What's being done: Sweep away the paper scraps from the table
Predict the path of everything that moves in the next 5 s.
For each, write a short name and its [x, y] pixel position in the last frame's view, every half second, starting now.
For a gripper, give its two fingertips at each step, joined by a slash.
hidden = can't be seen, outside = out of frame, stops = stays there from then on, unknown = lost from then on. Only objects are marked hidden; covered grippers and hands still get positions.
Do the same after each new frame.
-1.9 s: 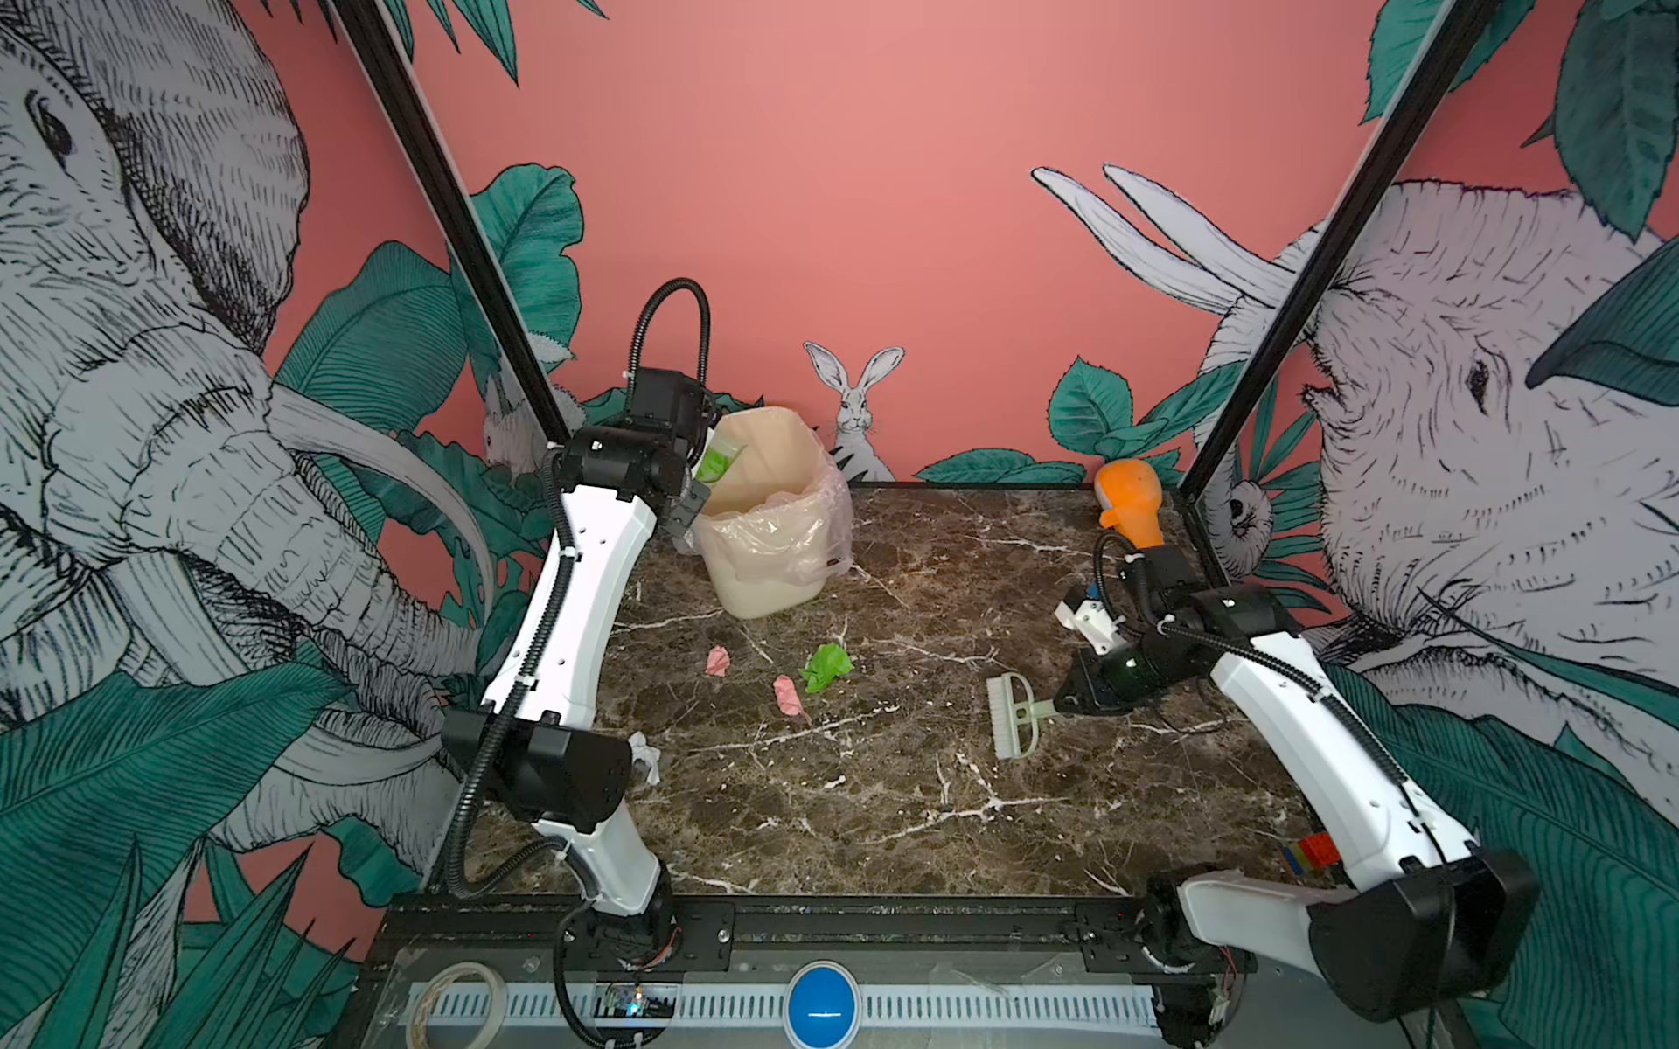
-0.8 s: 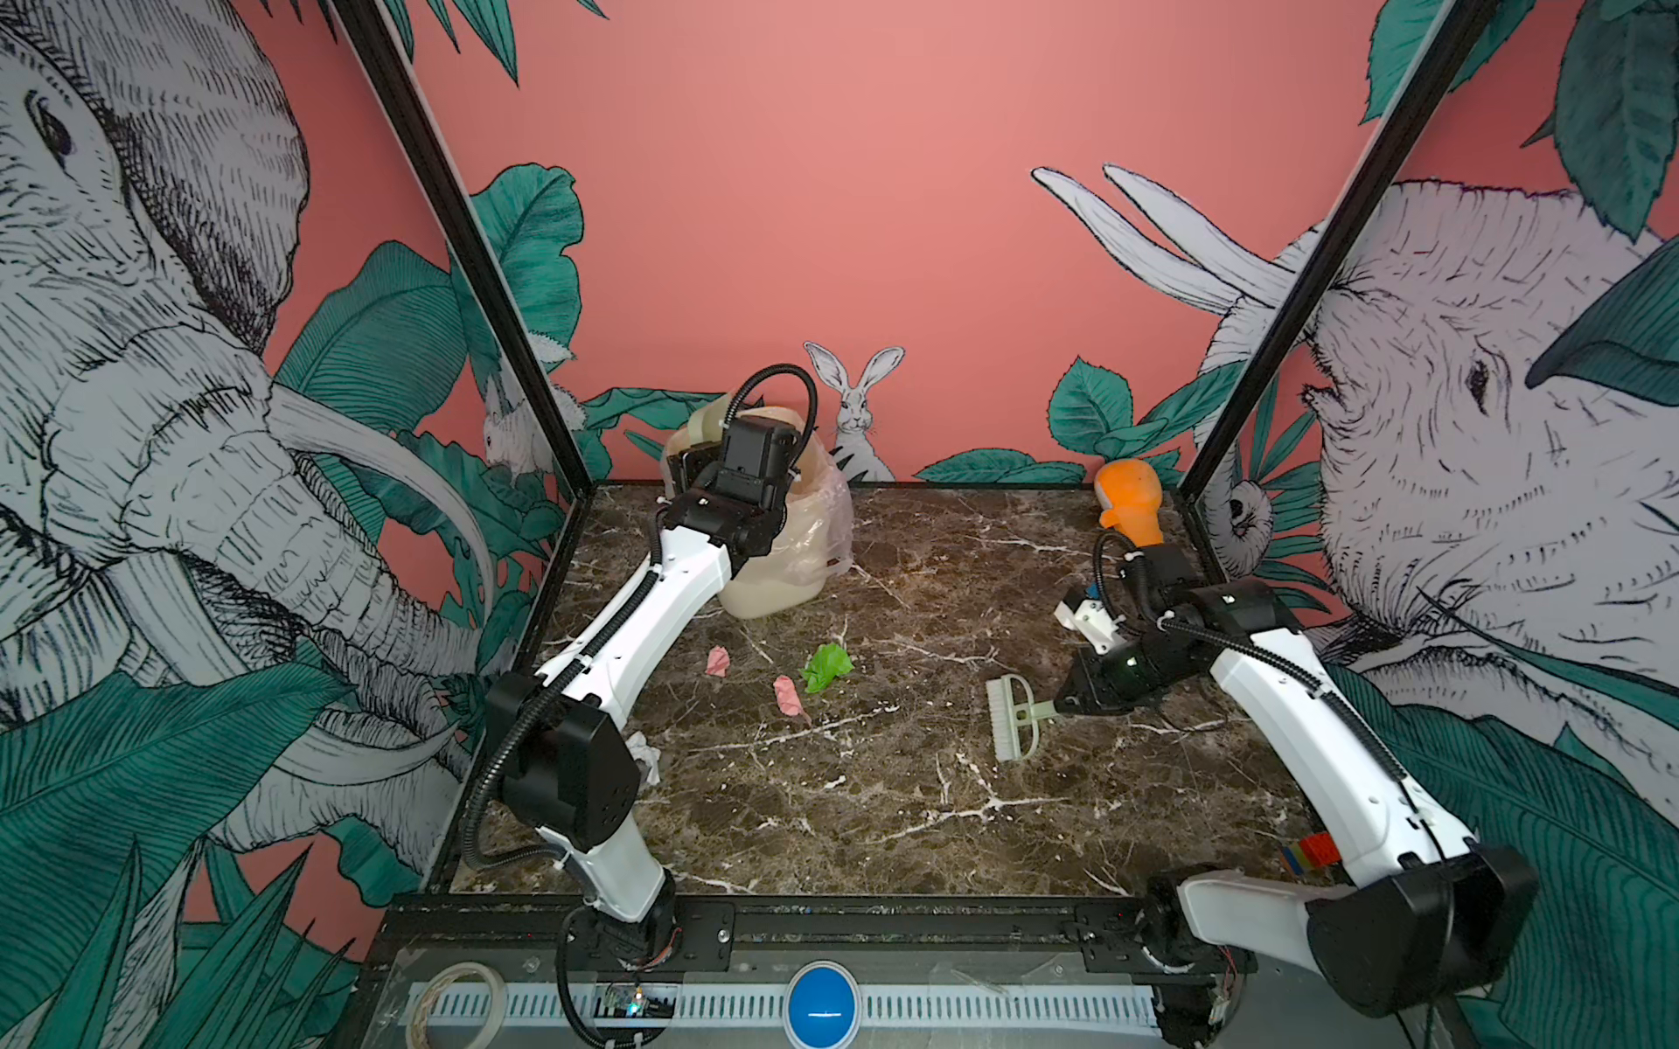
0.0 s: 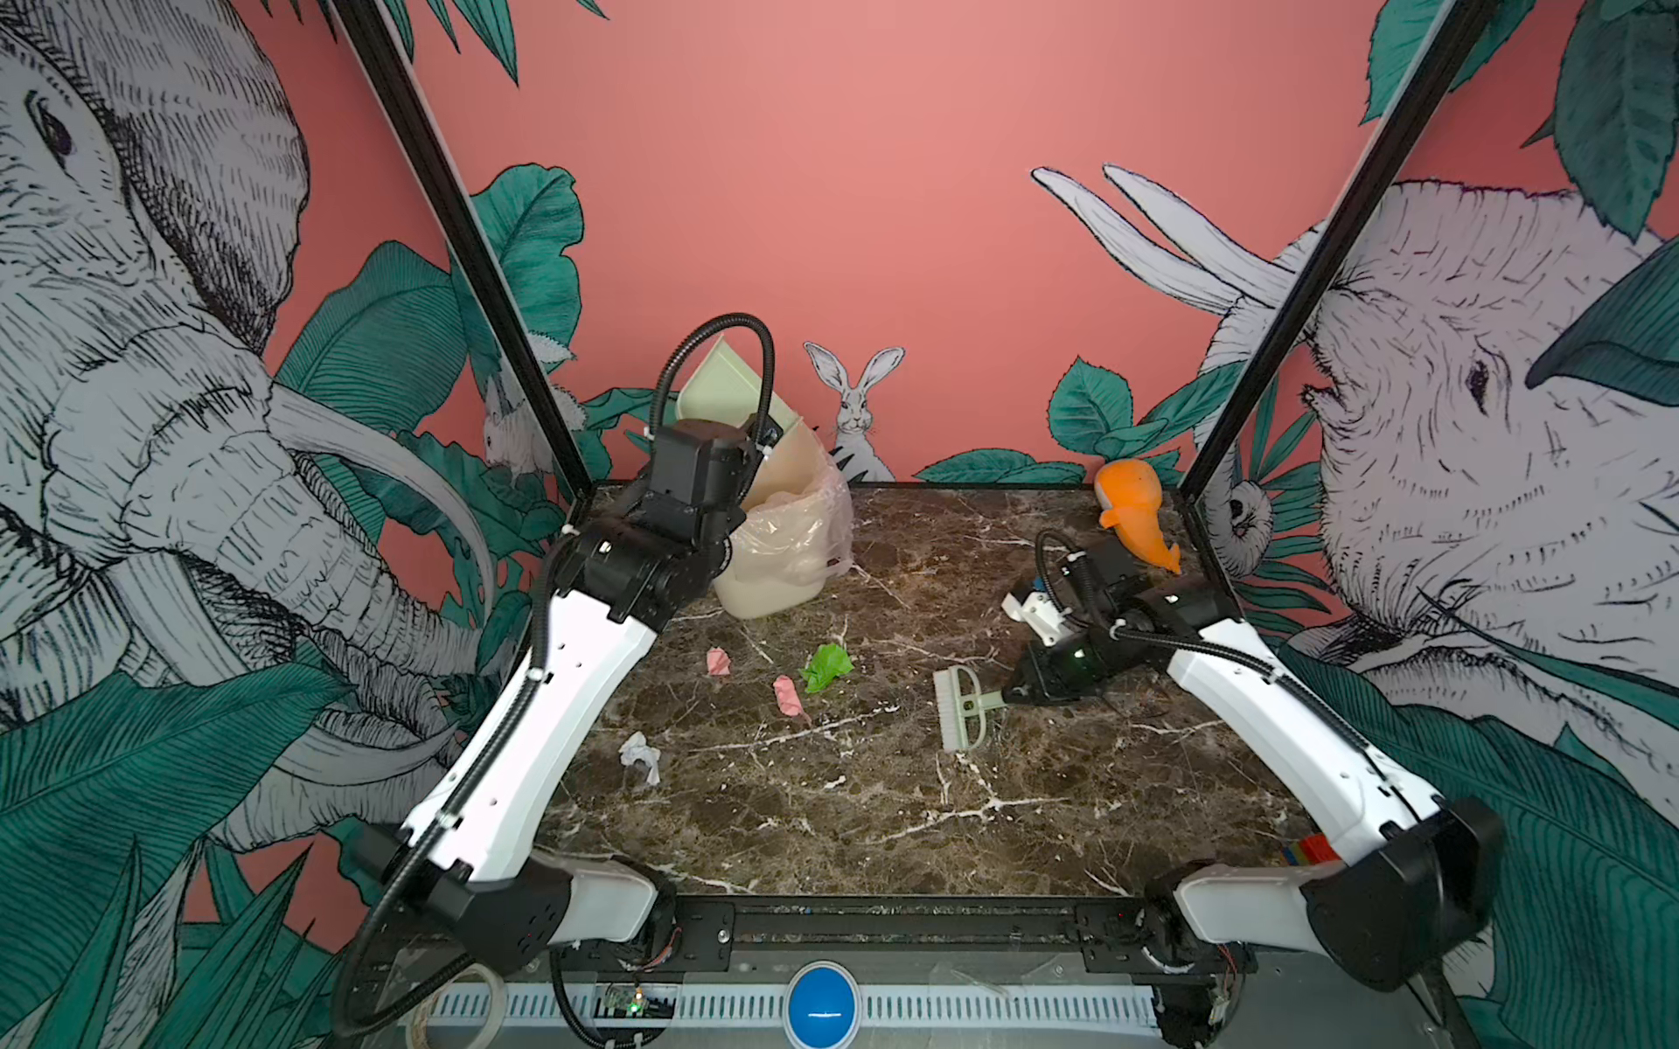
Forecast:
pale green dustpan: [724, 401] [768, 490] [783, 547] [801, 586] [819, 613] [853, 650] [876, 695] [902, 742] [908, 754] [915, 752] [920, 748]
pale green hand brush: [968, 708] [890, 680] [852, 646] [860, 644] [898, 663] [939, 687] [989, 687] [1023, 661] [1003, 664] [979, 681] [950, 693]
crumpled green paper scrap: [826, 666] [826, 666] [826, 666] [856, 675] [906, 689] [947, 698] [955, 700] [958, 700] [958, 700] [953, 704] [939, 716]
robot's left gripper: [680, 471]/[690, 480] [723, 604]/[733, 611] [730, 626]/[741, 632] [735, 635]/[746, 641] [754, 656]/[764, 663] [789, 694]/[797, 702] [814, 731]/[821, 739] [841, 764]/[848, 773] [847, 768]/[852, 777] [851, 764]/[857, 774] [857, 760]/[863, 769]
robot's right gripper: [1003, 696]/[1004, 696] [892, 636]/[893, 636] [860, 623]/[862, 623] [928, 660]/[929, 660] [960, 663]/[962, 664] [970, 682]/[971, 683] [1025, 680]/[1026, 681] [1042, 646]/[1043, 645] [1016, 648]/[1017, 647] [988, 665]/[990, 665] [952, 681]/[954, 680]

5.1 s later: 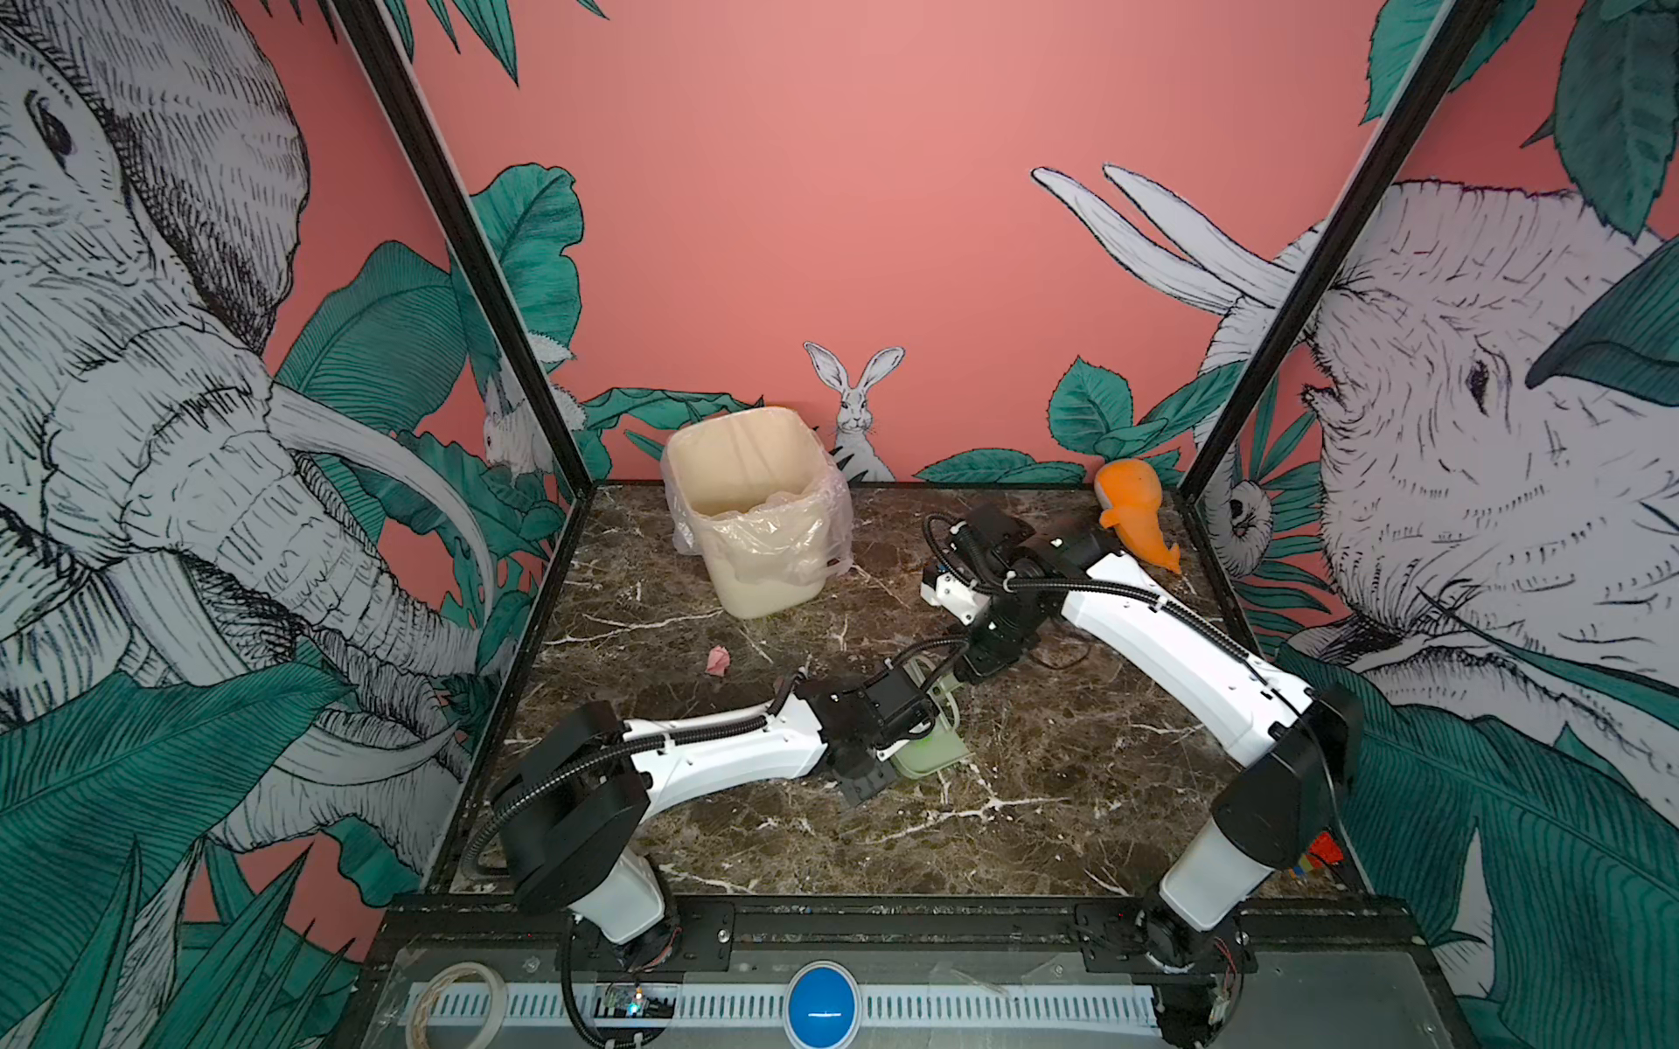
pale green dustpan: [921, 747] [916, 750] [916, 750] [923, 747] [923, 729] [909, 639] [815, 556] [731, 497] [694, 463] [717, 472] [732, 464]
pale green hand brush: [944, 695] [977, 687] [968, 690] [939, 690] [1002, 640] [1037, 667] [1037, 674] stops
crumpled green paper scrap: [937, 719] [944, 724] [944, 724] [921, 747] [931, 721] [917, 635] [825, 552] [739, 491] [695, 458] [717, 470] hidden
robot's left gripper: [859, 759]/[865, 769] [856, 762]/[862, 772] [853, 765]/[859, 774] [860, 760]/[866, 769] [859, 748]/[865, 757] [847, 685]/[856, 694] [765, 602]/[776, 608] [676, 555]/[688, 558] [645, 514]/[657, 518] [650, 505]/[661, 512] [663, 480]/[669, 490]
robot's right gripper: [957, 677]/[959, 677] [997, 665]/[998, 664] [975, 673]/[976, 672] [955, 677]/[956, 676] [1031, 635]/[1033, 634] [1072, 667]/[1074, 667] stops

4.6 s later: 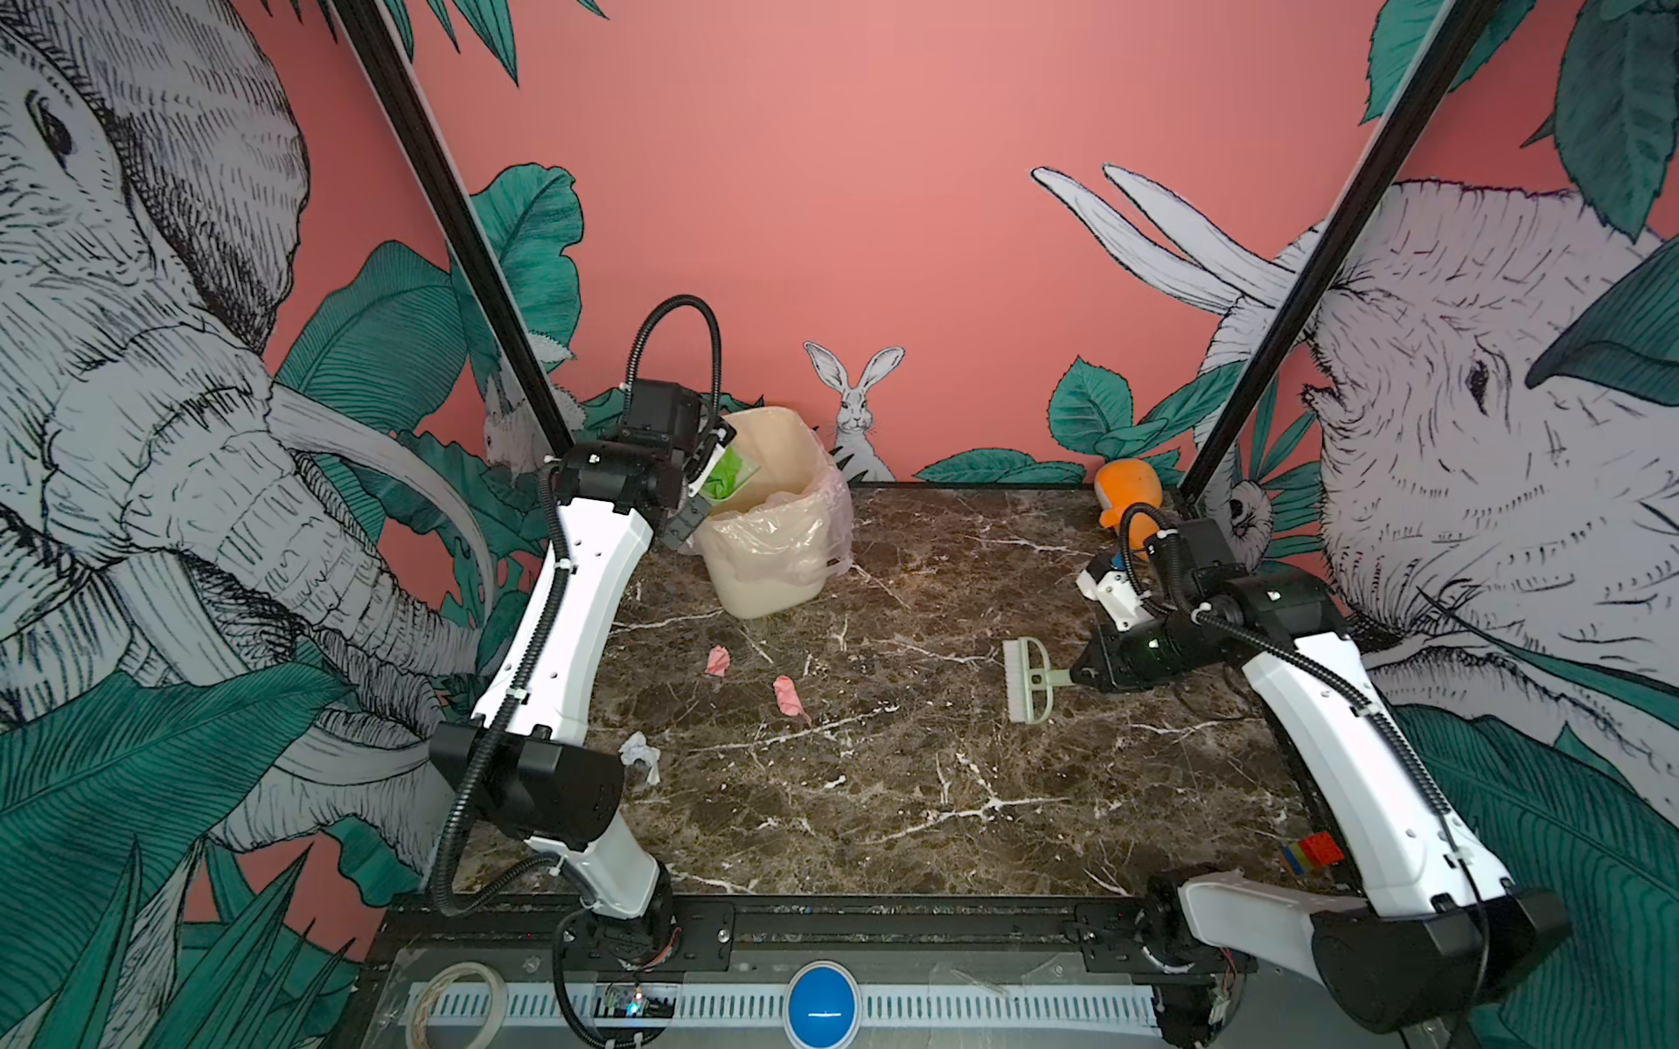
pale green dustpan: [721, 475] [735, 462] [745, 451] hidden [708, 414] [737, 469] [752, 528] [772, 562] [803, 595] [834, 637] [863, 683]
pale green hand brush: [1036, 679] [1035, 682] [1034, 684] [1034, 684] [1018, 682] [881, 703] [808, 692] [835, 693] [902, 699] [928, 717] [972, 725]
long pink paper scrap: [787, 695] [787, 695] [787, 695] [787, 695] [787, 695] [787, 695] [787, 695] [834, 706] [895, 725] [925, 739] [958, 746]
robot's left gripper: [654, 504]/[663, 511] [668, 475]/[673, 485] [666, 459]/[668, 469] [664, 456]/[666, 466] [653, 458]/[658, 468] [674, 530]/[684, 538] [690, 611]/[701, 618] [705, 620]/[715, 626] [740, 642]/[750, 649] [771, 682]/[779, 691] [793, 713]/[800, 721]
robot's right gripper: [1073, 675]/[1075, 675] [1072, 677]/[1074, 677] [1071, 678]/[1073, 678] [1071, 677]/[1072, 677] [1056, 676]/[1058, 676] [917, 692]/[918, 692] [820, 677]/[821, 677] [859, 679]/[860, 679] [973, 703]/[974, 703] [949, 712]/[950, 713] [1020, 735]/[1021, 735]

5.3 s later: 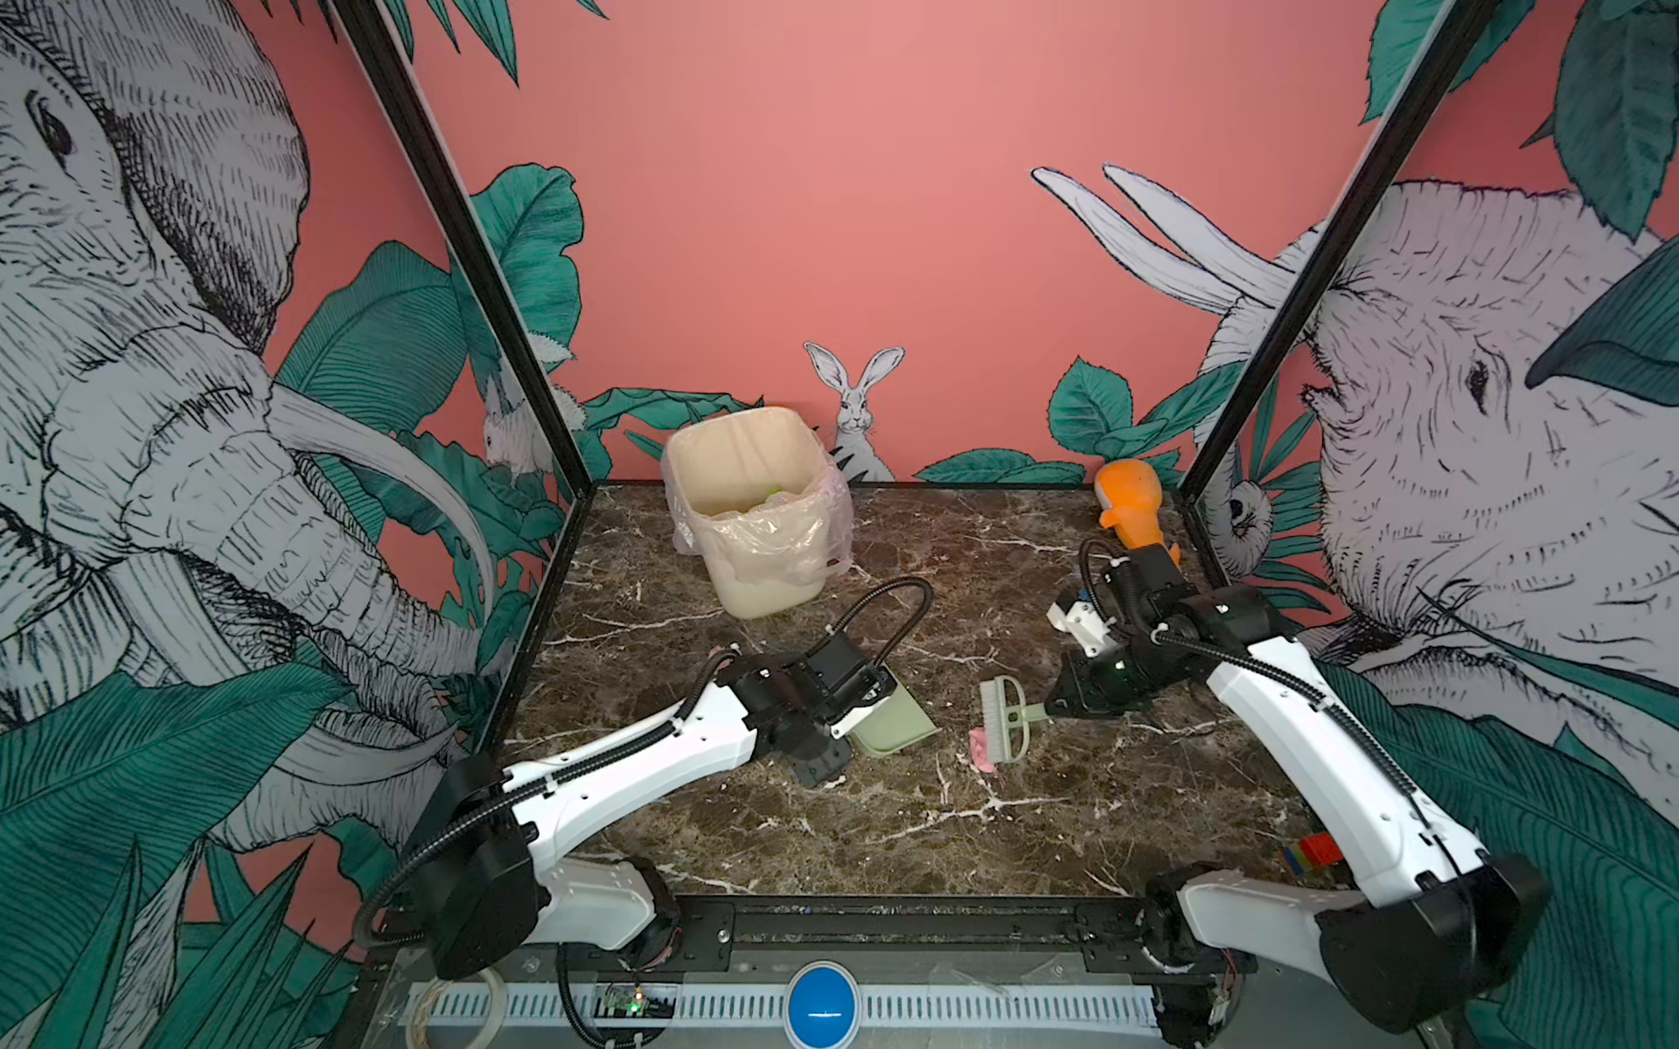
pale green dustpan: [884, 716] [920, 763] [936, 781] [942, 783] [943, 776] [937, 750] [925, 670] [885, 587] [781, 517] [732, 478] [716, 463]
long pink paper scrap: [981, 750] [981, 750] [981, 750] [973, 755] [941, 772] [936, 747] [918, 667] [875, 585] [778, 521] [727, 482] [709, 468]
robot's left gripper: [820, 742]/[826, 752] [858, 784]/[863, 795] [873, 789]/[877, 800] [877, 790]/[882, 800] [876, 788]/[881, 799] [873, 775]/[878, 785] [870, 721]/[877, 731] [821, 638]/[830, 647] [727, 575]/[738, 581] [668, 538]/[680, 541] [659, 495]/[669, 500]
robot's right gripper: [1048, 708]/[1050, 708] [1062, 697]/[1064, 697] [1052, 702]/[1053, 702] [1015, 716]/[1016, 716] [992, 715]/[993, 714] [1053, 680]/[1055, 680] [1065, 689]/[1067, 689] stops

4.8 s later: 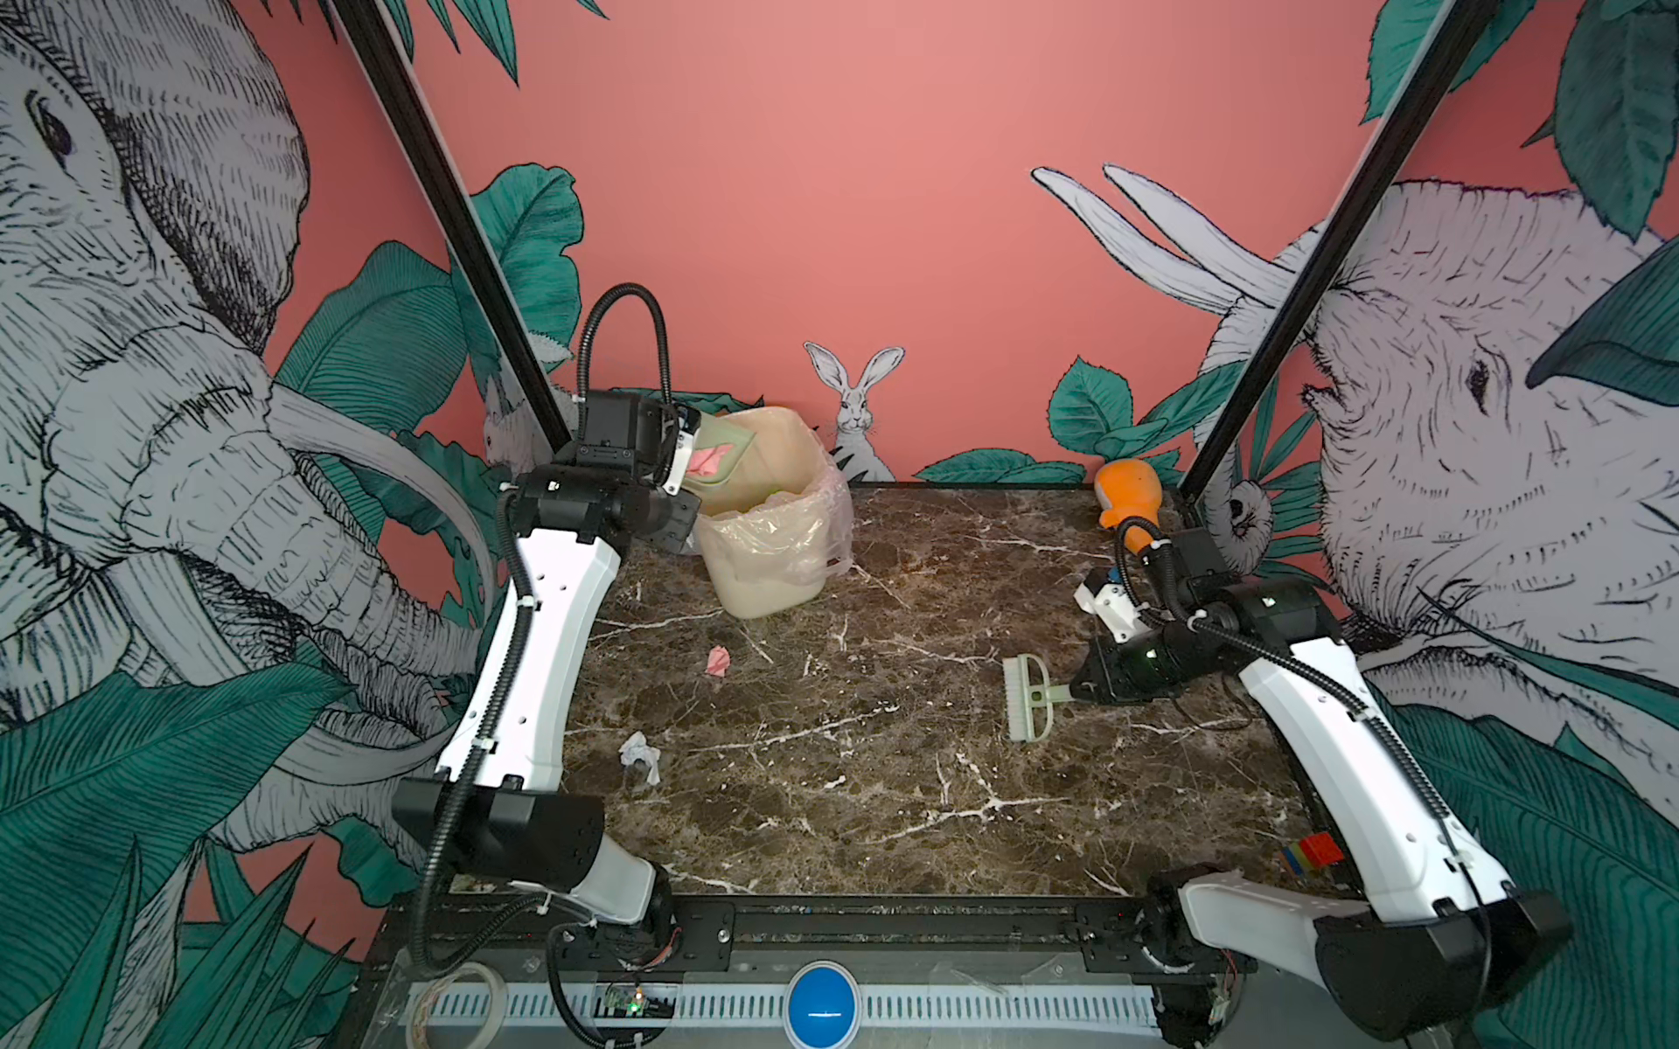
pale green dustpan: [711, 459] [724, 470] [753, 451] hidden [735, 430] [733, 413] [751, 465] [762, 499] [770, 520] [773, 538] [775, 547]
pale green hand brush: [1034, 698] [1031, 704] [1031, 705] [1027, 705] [1024, 704] [1006, 710] [895, 711] [774, 690] [721, 651] [728, 660] [815, 673]
small pink paper scrap: [716, 661] [716, 661] [716, 661] [716, 661] [716, 661] [716, 661] [716, 661] [716, 661] [716, 661] [720, 664] [780, 674]
robot's left gripper: [657, 507]/[669, 511] [662, 497]/[672, 503] [679, 491]/[684, 500] [671, 463]/[673, 474] [678, 450]/[677, 460] [674, 438]/[677, 448] [696, 518]/[706, 526] [709, 556]/[719, 563] [711, 568]/[722, 576] [710, 597]/[720, 605] [712, 603]/[722, 610]
robot's right gripper: [1072, 690]/[1074, 690] [1073, 695]/[1074, 695] [1070, 695]/[1071, 695] [1068, 694]/[1069, 694] [1065, 694]/[1066, 694] [1050, 699]/[1051, 699] [939, 707]/[941, 707] [811, 687]/[812, 687] [759, 648]/[759, 648] [757, 654]/[758, 654] [840, 686]/[841, 687]

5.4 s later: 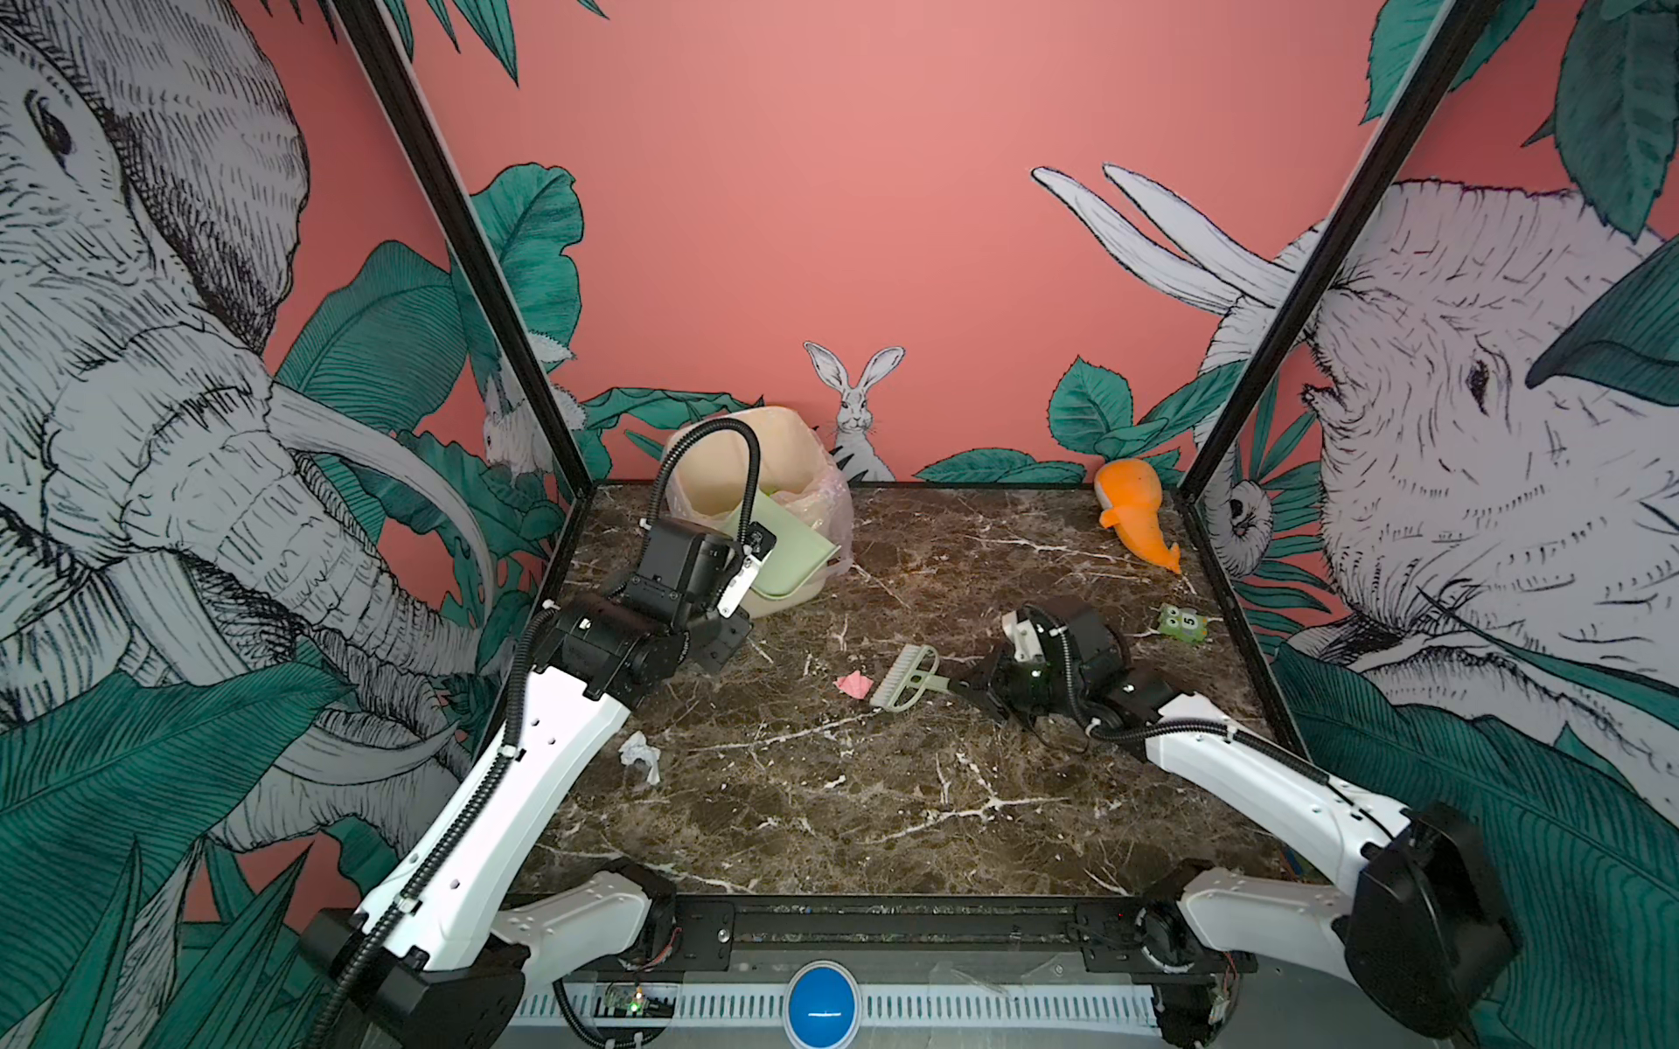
pale green dustpan: [777, 548] [788, 562] [807, 587] [849, 643] [904, 730] [925, 764] [929, 772] stops
pale green hand brush: [913, 679] [894, 690] [909, 702] [986, 705] [1032, 720] [1040, 736] [1026, 735] [1009, 733] [993, 734] [982, 742] [971, 750]
small pink paper scrap: [853, 684] [873, 699] [915, 720] [988, 753] [986, 753] [986, 753] [982, 753] [975, 753] [967, 754] [956, 758] [945, 763]
robot's left gripper: [716, 605]/[726, 612] [724, 617]/[734, 625] [743, 632]/[751, 640] [785, 682]/[792, 691] [841, 759]/[846, 770] [860, 780]/[865, 791] [863, 787]/[867, 798] stops
robot's right gripper: [950, 686]/[950, 687] [887, 670]/[888, 671] [964, 705]/[966, 706] [1023, 694]/[1025, 694] [1063, 708]/[1065, 708] [1056, 722]/[1058, 722] [1049, 719]/[1051, 718] [1030, 714]/[1031, 714] [995, 721]/[997, 721] [1016, 724]/[1018, 724] [984, 735]/[986, 734]

